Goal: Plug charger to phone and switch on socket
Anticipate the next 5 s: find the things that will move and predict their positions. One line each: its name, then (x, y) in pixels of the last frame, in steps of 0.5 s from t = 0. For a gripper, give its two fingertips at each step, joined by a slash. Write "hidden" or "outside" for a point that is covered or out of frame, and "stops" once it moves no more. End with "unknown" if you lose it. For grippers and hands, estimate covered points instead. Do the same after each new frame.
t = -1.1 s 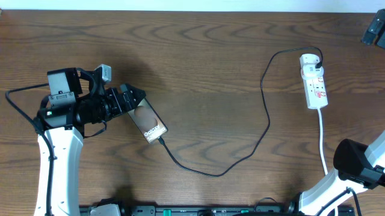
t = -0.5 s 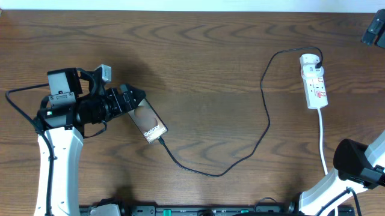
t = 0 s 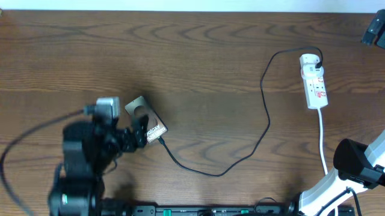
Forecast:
robot's left gripper: (120, 116)/(147, 117) (97, 107)/(129, 112) (103, 117)/(131, 118) (107, 123)/(134, 123) stops
robot's right gripper: (370, 32)/outside (370, 32)/outside (370, 32)/outside (370, 32)/outside (370, 32)/outside (375, 27)/outside (347, 15)/outside (300, 87)/(337, 88) (285, 116)/(317, 118) (282, 121)/(313, 123) (282, 121)/(313, 123)

